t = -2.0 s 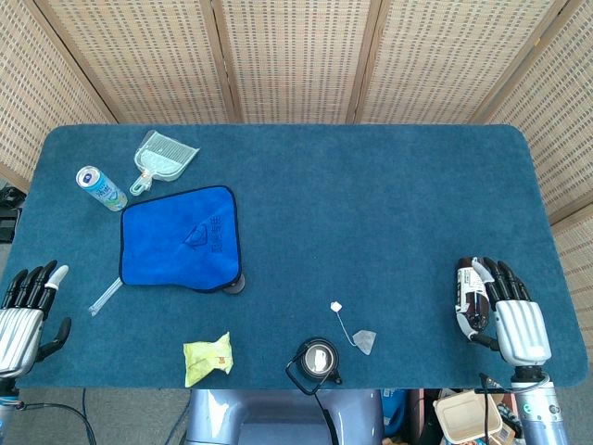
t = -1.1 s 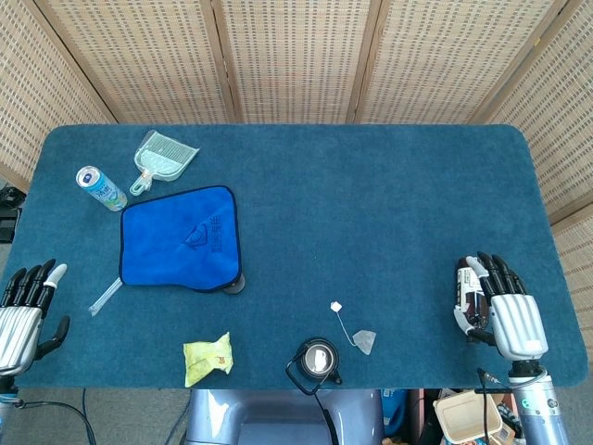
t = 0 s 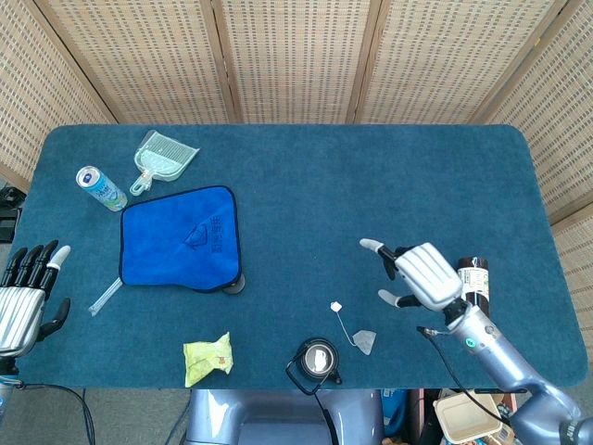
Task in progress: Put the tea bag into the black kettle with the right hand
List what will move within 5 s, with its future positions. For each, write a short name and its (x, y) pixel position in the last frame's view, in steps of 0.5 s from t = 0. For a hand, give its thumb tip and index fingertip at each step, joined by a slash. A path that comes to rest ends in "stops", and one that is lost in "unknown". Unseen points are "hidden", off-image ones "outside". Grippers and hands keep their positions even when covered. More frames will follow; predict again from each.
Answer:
left robot hand: (67, 300)/(68, 248) (72, 290)/(75, 238) (74, 288)/(77, 236) (73, 289)/(75, 237) (71, 292)/(73, 240) (70, 293)/(72, 241) (69, 294)/(71, 242) (69, 294)/(70, 242) (67, 295)/(68, 243) stops
right robot hand: (380, 292)/(361, 242) (352, 299)/(329, 267) (345, 302)/(325, 280) (347, 308)/(329, 289) (343, 312)/(327, 298) (338, 314)/(326, 301) (338, 314)/(326, 302) (337, 311)/(327, 300) stops

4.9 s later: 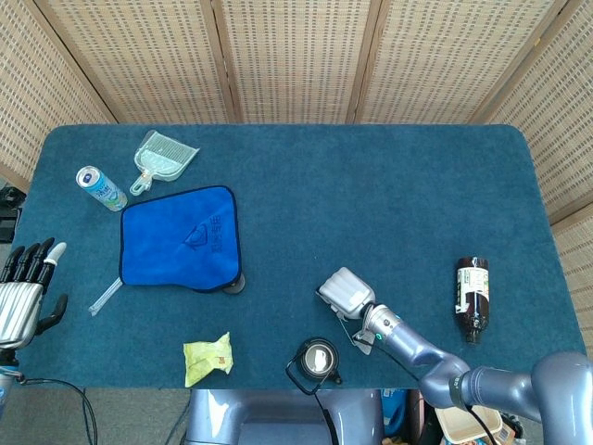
tea bag with string and tag: (362, 338) (362, 338) (362, 338) (362, 338) (362, 338) (362, 338) (361, 337) (360, 324) (357, 316) (340, 331) (336, 334)
right robot hand: (335, 310)/(329, 302) (334, 308)/(328, 301) (333, 306)/(327, 300) (332, 305)/(327, 300) (332, 305)/(328, 300) (329, 302)/(326, 297) (329, 296)/(326, 292) (338, 289)/(335, 285) (350, 296)/(347, 289) (343, 320)/(338, 312) (340, 332)/(336, 322)

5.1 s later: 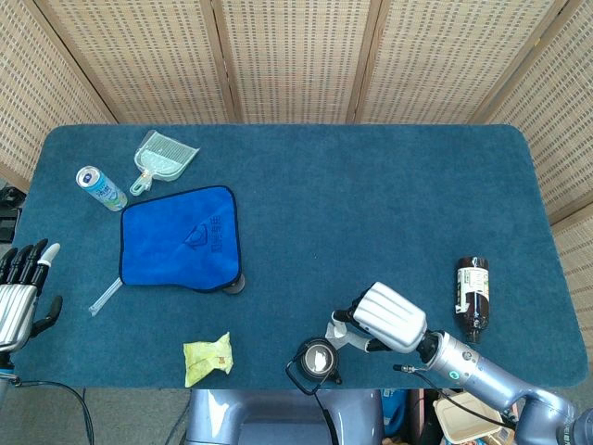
tea bag with string and tag: (335, 334) (335, 351) (326, 353) (327, 355) (321, 357) stops
right robot hand: (340, 334)/(336, 324) (338, 341)/(334, 333) (334, 345)/(329, 337) (331, 350)/(326, 342) (331, 355)/(325, 347) (335, 354)/(330, 347) (344, 337)/(309, 318) (342, 352)/(308, 337) (341, 362)/(320, 350) (343, 365)/(322, 355) (345, 364)/(323, 354)

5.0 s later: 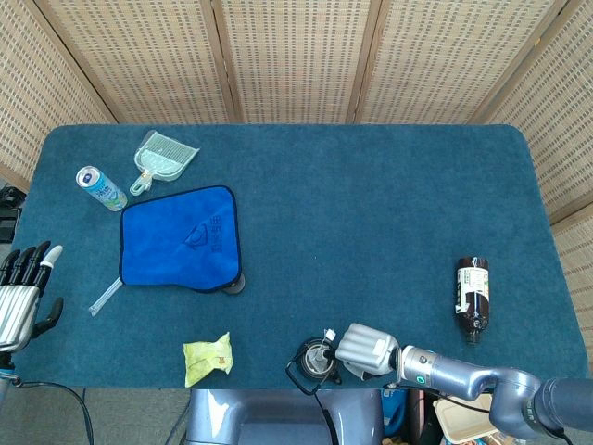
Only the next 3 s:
left robot hand: (60, 299)/(61, 247) (61, 299)/(62, 247) (61, 299)/(62, 246) (61, 299)/(61, 247) (61, 302)/(58, 249) (62, 307)/(57, 255) (64, 311)/(58, 259)
right robot hand: (345, 364)/(323, 354) (347, 367)/(328, 357) (347, 354)/(323, 342) (362, 317)/(336, 296) (408, 283)/(400, 247) (439, 285)/(447, 243) (444, 295)/(461, 248)

